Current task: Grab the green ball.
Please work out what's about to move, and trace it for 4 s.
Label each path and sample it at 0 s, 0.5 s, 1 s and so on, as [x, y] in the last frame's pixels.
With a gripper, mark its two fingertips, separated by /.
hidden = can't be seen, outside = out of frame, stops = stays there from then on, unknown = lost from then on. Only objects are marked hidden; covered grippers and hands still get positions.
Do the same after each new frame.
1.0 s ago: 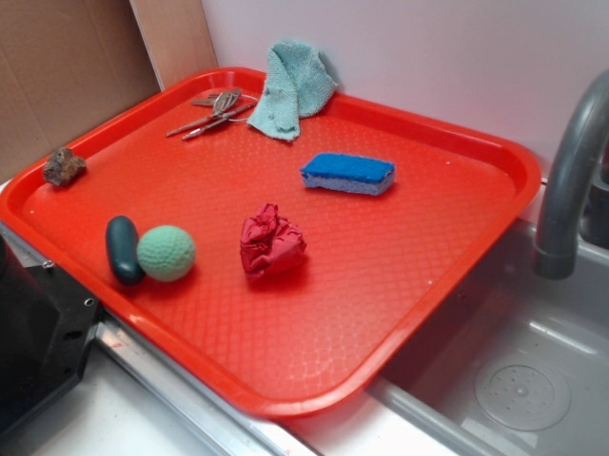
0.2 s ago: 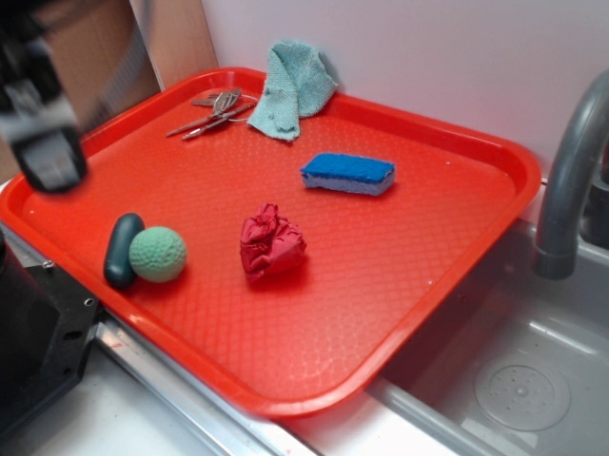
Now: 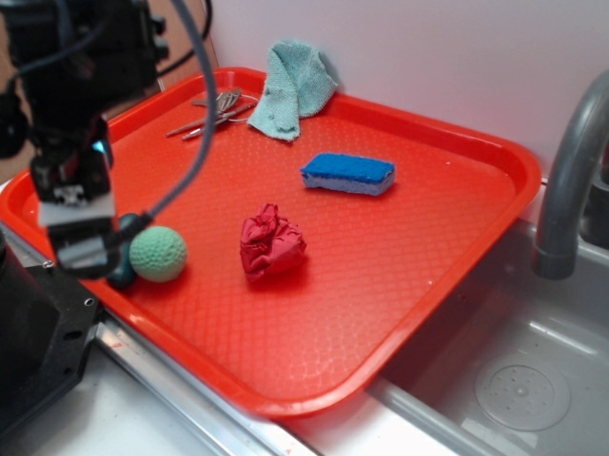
light green ball: [158, 254] [158, 254] [158, 254] [157, 261] [143, 268] [142, 272] [145, 273] [115, 222] [77, 120]
robot's right gripper: [110, 179]/[119, 249] [115, 187]/[114, 252] [174, 230]/[168, 288] [185, 261]/[181, 308] [146, 240]/[145, 260] [155, 227]/[147, 262] [172, 271]/[163, 321] [161, 267]/[156, 301] [111, 124]/[122, 141]

